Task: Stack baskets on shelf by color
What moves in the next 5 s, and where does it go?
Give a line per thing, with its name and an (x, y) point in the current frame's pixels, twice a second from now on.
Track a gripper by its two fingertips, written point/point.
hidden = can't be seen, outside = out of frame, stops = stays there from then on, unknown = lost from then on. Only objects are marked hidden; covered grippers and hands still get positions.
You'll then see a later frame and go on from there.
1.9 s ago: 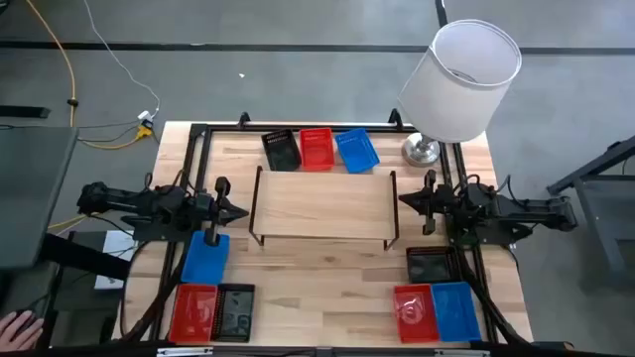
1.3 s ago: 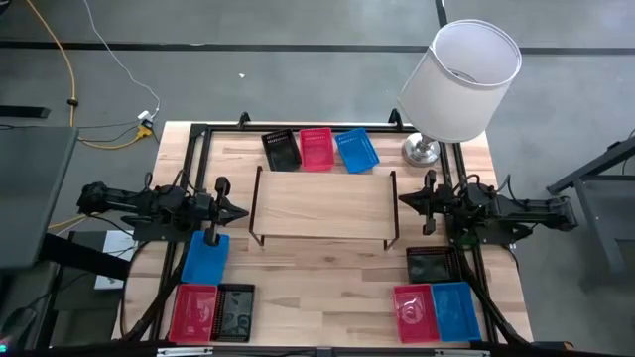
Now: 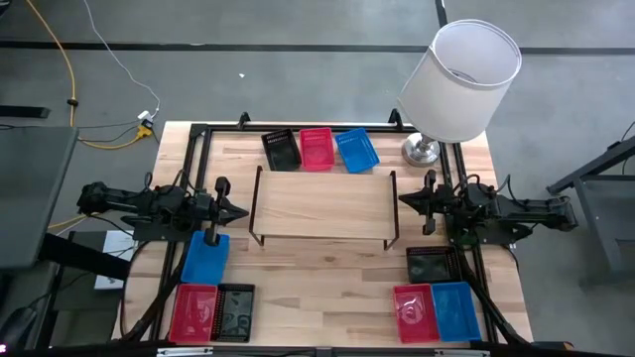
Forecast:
robot's right gripper: (398, 198)/(398, 198) (398, 198)/(398, 198) (398, 198)/(398, 198) (398, 198)/(398, 198) (398, 198)/(398, 198) (398, 198)/(398, 198) (398, 198)/(398, 198) (418, 192)/(418, 192) (409, 190)/(409, 190) (415, 220)/(415, 220) (430, 246)/(430, 246)

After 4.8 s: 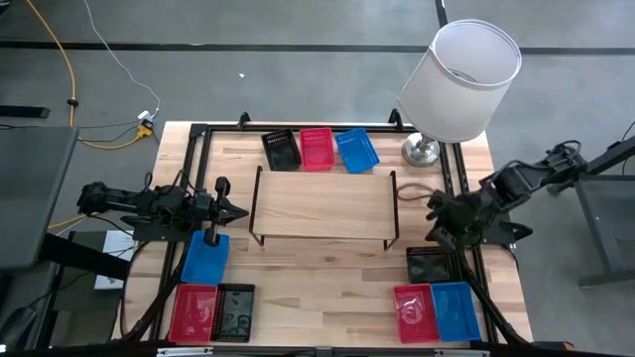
black plastic basket: (433, 265) (433, 265) (433, 265) (433, 265) (433, 265) (433, 265) (434, 265) (430, 266) (427, 271) (398, 276) (350, 238)
robot's right gripper: (426, 240)/(426, 240) (431, 255)/(431, 255) (433, 258)/(433, 258) (429, 257)/(433, 244) (431, 250)/(434, 237) (432, 247)/(433, 241) (436, 246)/(437, 243) (434, 245)/(434, 245) (435, 248)/(435, 248) (409, 273)/(409, 273) (365, 215)/(365, 215)

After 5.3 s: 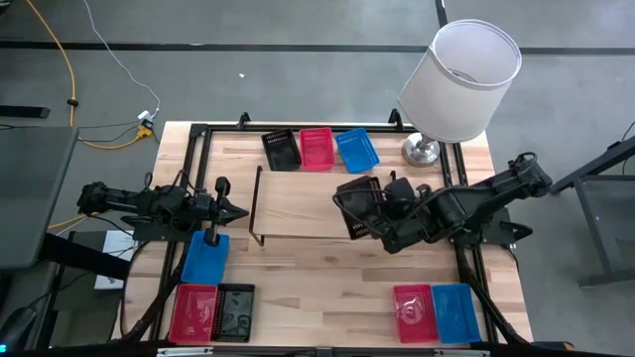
black plastic basket: (362, 207) (366, 209) (368, 206) (371, 203) (371, 203) (372, 203) (373, 204) (377, 206) stops
robot's right gripper: (381, 204)/(381, 204) (385, 207)/(385, 207) (383, 209)/(389, 206) (379, 205)/(390, 199) (357, 190)/(363, 184) (336, 191)/(336, 191) (346, 183)/(346, 183) (349, 192)/(349, 192) (342, 189)/(342, 189) (355, 197)/(355, 197) (387, 214)/(387, 214)

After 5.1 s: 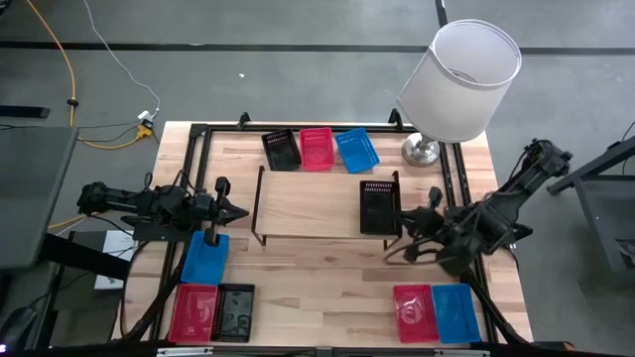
robot's left gripper: (248, 214)/(248, 214) (245, 210)/(245, 211) (240, 166)/(242, 172) (260, 123)/(272, 130) (265, 132)/(276, 133) (257, 136)/(269, 136) (256, 142)/(268, 141) (261, 149)/(273, 149) (261, 151)/(273, 151) (261, 154)/(271, 155) (262, 159)/(269, 159)
robot's right gripper: (390, 213)/(390, 213) (395, 223)/(395, 223) (383, 214)/(383, 214) (370, 210)/(370, 210) stops

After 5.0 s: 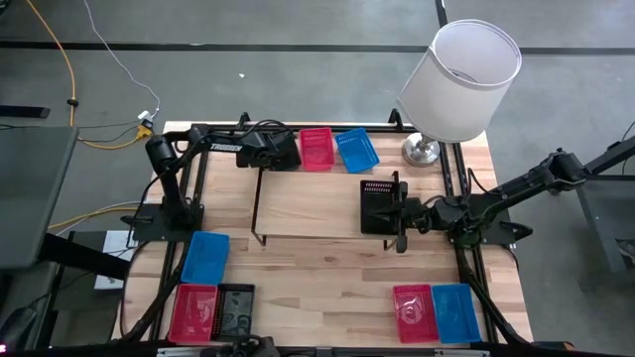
black plastic basket: (281, 150) (276, 140) (260, 117) (262, 122) (281, 137) (304, 150) (318, 156) (322, 153) (344, 139) (363, 157) (379, 188)
robot's left gripper: (262, 159)/(270, 159) (263, 146)/(263, 146) (244, 113)/(244, 113) (245, 115)/(245, 115) (274, 143)/(274, 143) (289, 141)/(289, 141) (304, 143)/(304, 143) (308, 146)/(308, 146) (294, 130)/(303, 138) (279, 176)/(281, 184) (259, 179)/(259, 180)
robot's right gripper: (368, 215)/(368, 215) (368, 215)/(368, 215) (368, 214)/(368, 214) (369, 210)/(369, 210) (363, 210)/(363, 210) (336, 188)/(345, 172) (329, 155)/(341, 143) (338, 137)/(340, 134) (363, 116)/(363, 116) (384, 142)/(384, 142) (391, 169)/(391, 169)

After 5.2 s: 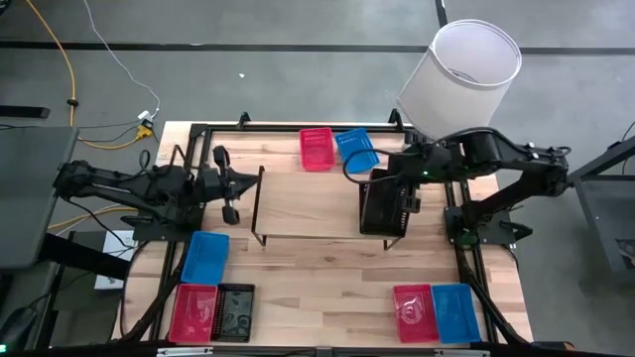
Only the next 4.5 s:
black plastic basket: (386, 202) (384, 203) (383, 207) (382, 210) stops
robot's left gripper: (263, 179)/(263, 179) (265, 209)/(265, 210) (261, 219)/(261, 219) stops
robot's right gripper: (386, 175)/(386, 175) (384, 180)/(384, 180) (380, 184)/(380, 184) (379, 184)/(379, 184) (379, 184)/(379, 184) (375, 187)/(375, 187) (376, 188)/(376, 183) (377, 188)/(377, 178) (376, 185)/(376, 184) (371, 182)/(371, 182)

